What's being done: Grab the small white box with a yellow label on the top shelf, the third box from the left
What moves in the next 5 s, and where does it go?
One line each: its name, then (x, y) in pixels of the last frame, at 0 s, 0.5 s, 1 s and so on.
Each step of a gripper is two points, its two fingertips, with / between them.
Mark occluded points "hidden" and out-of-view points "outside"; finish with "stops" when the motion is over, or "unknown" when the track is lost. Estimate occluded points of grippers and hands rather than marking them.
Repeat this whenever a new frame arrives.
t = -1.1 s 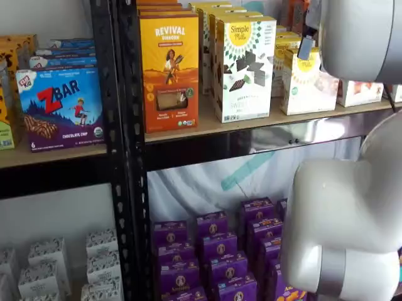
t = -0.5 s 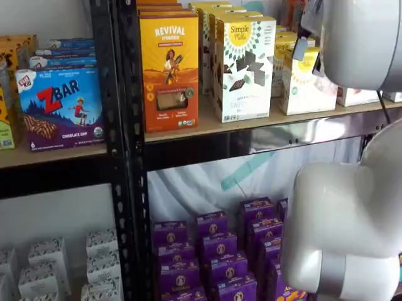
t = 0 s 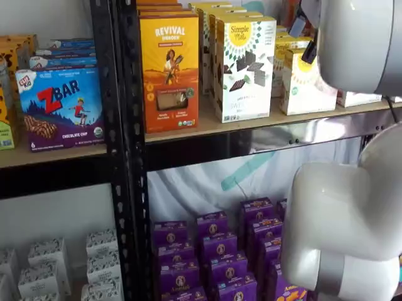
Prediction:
small white box with yellow label: (309, 82) (309, 82) (309, 82) (309, 82) (309, 82) (309, 82) (310, 82) (311, 82) (314, 81) (322, 85) (326, 97)
robot gripper: (293, 36)/(307, 62) (297, 44)/(313, 68) (298, 47)/(313, 71) (298, 50)/(314, 74) (298, 53)/(315, 77) (301, 60)/(312, 78) (303, 65)/(311, 78) (304, 66)/(311, 77) (305, 66)/(312, 76) (313, 69)/(322, 80) (317, 77)/(326, 88)

